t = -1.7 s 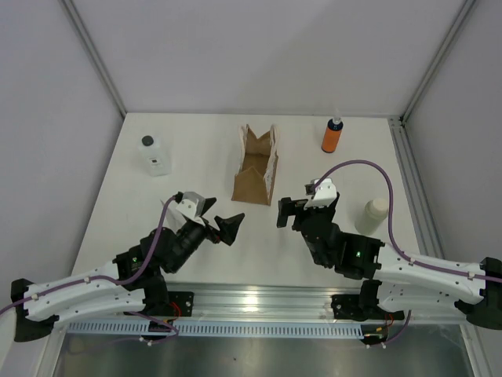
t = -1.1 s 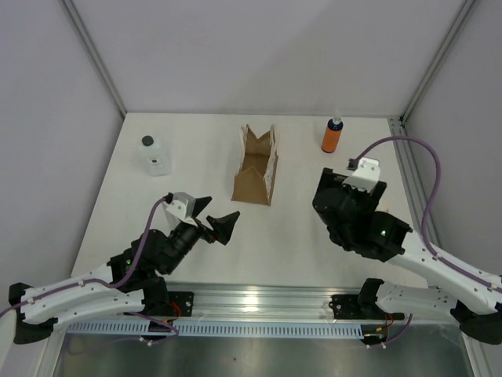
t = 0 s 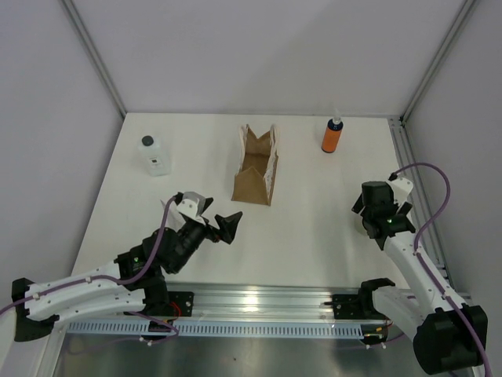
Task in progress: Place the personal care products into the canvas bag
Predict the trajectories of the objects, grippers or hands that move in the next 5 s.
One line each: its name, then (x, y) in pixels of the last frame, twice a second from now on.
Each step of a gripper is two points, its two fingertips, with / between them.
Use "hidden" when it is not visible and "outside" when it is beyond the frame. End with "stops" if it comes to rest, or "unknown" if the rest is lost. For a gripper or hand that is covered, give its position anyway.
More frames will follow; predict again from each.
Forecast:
pale green bottle with cream cap: (372, 216) (345, 213) (318, 209) (299, 203) (296, 201) (294, 198) (286, 186) (271, 166) (255, 151) stops
robot's left gripper: (214, 198)/(241, 211) (214, 198)/(241, 211) (208, 197)/(236, 207) (202, 195)/(231, 203) (203, 195)/(233, 203) (203, 195)/(233, 203) (201, 194)/(231, 201) (197, 194)/(227, 199) stops
robot's right gripper: (365, 205)/(388, 219) (362, 205)/(382, 214) (305, 200)/(325, 198) (287, 199)/(307, 196) (285, 194)/(306, 190) (285, 189)/(303, 186) (282, 194)/(302, 188) (262, 141)/(285, 133) (240, 128)/(260, 119) (250, 107)/(250, 107) (251, 123)/(256, 121)

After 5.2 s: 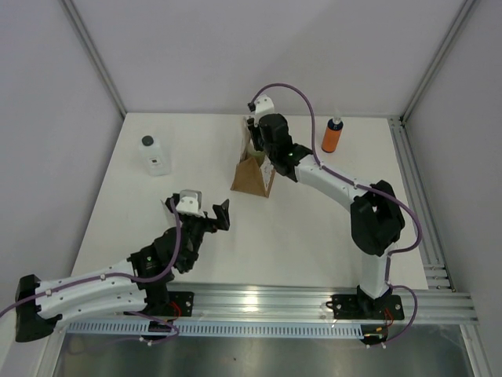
orange spray bottle: (333, 134) (333, 134) (333, 134) (333, 134) (333, 134) (330, 138) (308, 133) (265, 115) (258, 137) hidden hidden
robot's right gripper: (255, 133)/(261, 131) (259, 141)/(277, 134) (320, 97)/(350, 97) (319, 126)/(344, 125) (323, 130)/(347, 130) (324, 127)/(339, 126) (297, 123)/(313, 119) (258, 104)/(275, 97) (250, 128)/(265, 121) (249, 136)/(264, 129) (251, 138)/(266, 130)

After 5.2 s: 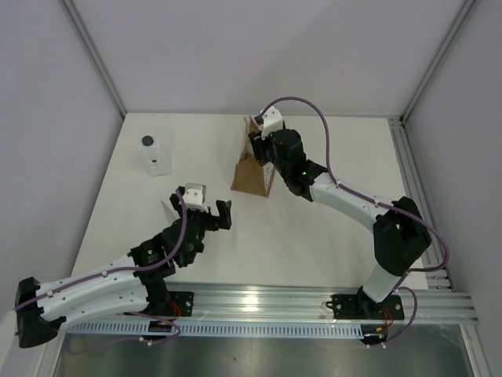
silvery white tube: (174, 217) (174, 217) (174, 217) (174, 217) (174, 217) hidden hidden hidden hidden hidden (222, 193)
robot's left gripper: (199, 196)/(229, 200) (200, 196)/(230, 200) (201, 196)/(230, 200) (200, 196)/(230, 200) (183, 195)/(214, 191) (149, 215)/(177, 200) (155, 225)/(179, 210) (167, 219)/(180, 211) (170, 216)/(173, 214) (195, 208)/(199, 208) (216, 192)/(219, 192)
robot's right gripper: (255, 141)/(271, 134) (254, 154)/(269, 148) (252, 158)/(268, 151) (250, 156)/(268, 148) (272, 179)/(298, 169) (264, 240)/(283, 221) (264, 241)/(284, 221) (263, 242)/(284, 222) (263, 243)/(283, 223) (262, 243)/(283, 223) (266, 237)/(289, 218)

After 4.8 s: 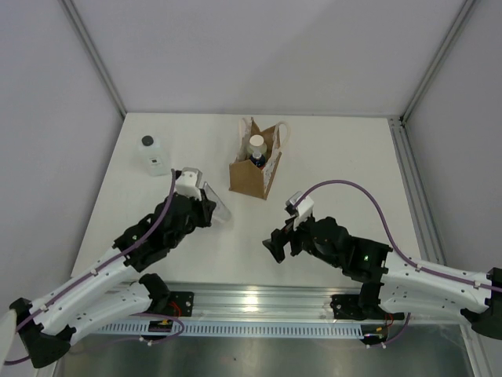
silvery white tube: (216, 205) (236, 166) (248, 146) hidden hidden hidden hidden (244, 152) stops
robot's left gripper: (210, 202)/(214, 202) (229, 163)/(232, 164) (241, 136)/(245, 138) (241, 127)/(245, 129) (246, 135)/(249, 136) (242, 138)/(245, 139) (235, 143)/(249, 146) (208, 126)/(238, 127) (143, 134)/(170, 121) (126, 150)/(153, 142) (138, 152)/(163, 148)
robot's right gripper: (263, 241)/(285, 222) (278, 227)/(302, 211) (284, 224)/(309, 210) (283, 226)/(307, 211) (282, 228)/(305, 212) (280, 230)/(303, 214) (277, 234)/(299, 217) (275, 234)/(298, 217) (274, 236)/(296, 218) (269, 242)/(290, 224) (267, 245)/(288, 225)

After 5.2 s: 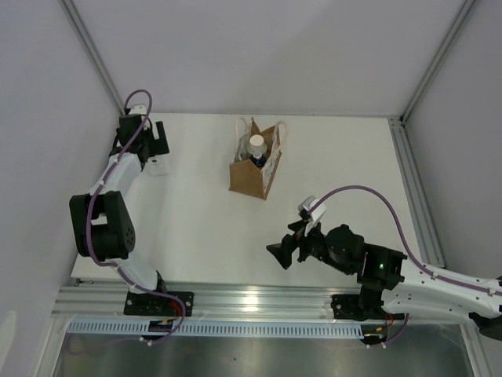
white bottle with dark cap: (155, 156) (157, 156) (165, 161) (167, 164) (168, 164) (168, 164) (170, 165) (177, 164) (194, 159) (221, 145) (247, 128)
robot's left gripper: (138, 151)/(163, 146) (145, 150)/(166, 147) (152, 160)/(173, 152) (154, 161)/(181, 159) (153, 153)/(178, 155) (159, 153)/(179, 154) (163, 154)/(176, 154) (174, 158)/(187, 158) (185, 134)/(200, 136) (215, 121)/(231, 126) (251, 98)/(265, 103)
robot's right gripper: (267, 246)/(287, 226) (266, 248)/(286, 228) (265, 248)/(285, 228) (264, 250)/(284, 229) (263, 253)/(283, 231) (262, 253)/(282, 232) (262, 254)/(281, 232) (262, 252)/(283, 230) (268, 242)/(291, 223) (274, 237)/(299, 220) (274, 238)/(299, 220)

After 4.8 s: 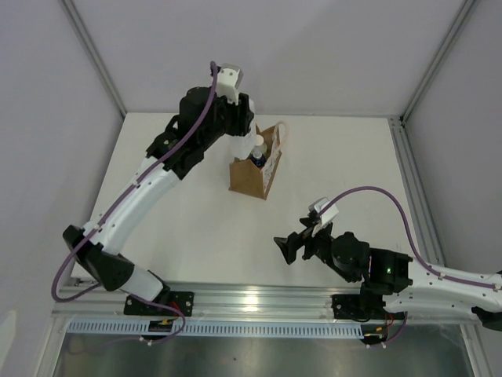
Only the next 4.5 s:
white bottle with dark cap: (242, 132) (256, 121) (248, 117) (248, 122) (247, 128) (246, 141) stops
robot's left gripper: (238, 109)/(253, 114) (262, 88)/(276, 93) (245, 94)/(259, 98) (245, 97)/(258, 101) (243, 104)/(256, 108) (242, 122)/(255, 126) (243, 123)/(256, 127) (233, 104)/(260, 111) (209, 148)/(237, 156) (226, 210)/(246, 226)
robot's right gripper: (275, 237)/(299, 220) (273, 240)/(297, 221) (272, 245)/(293, 225) (271, 248)/(291, 227) (271, 249)/(291, 228) (270, 249)/(290, 228) (270, 250)/(290, 228) (270, 249)/(290, 228) (275, 232)/(302, 218) (279, 218)/(310, 210)

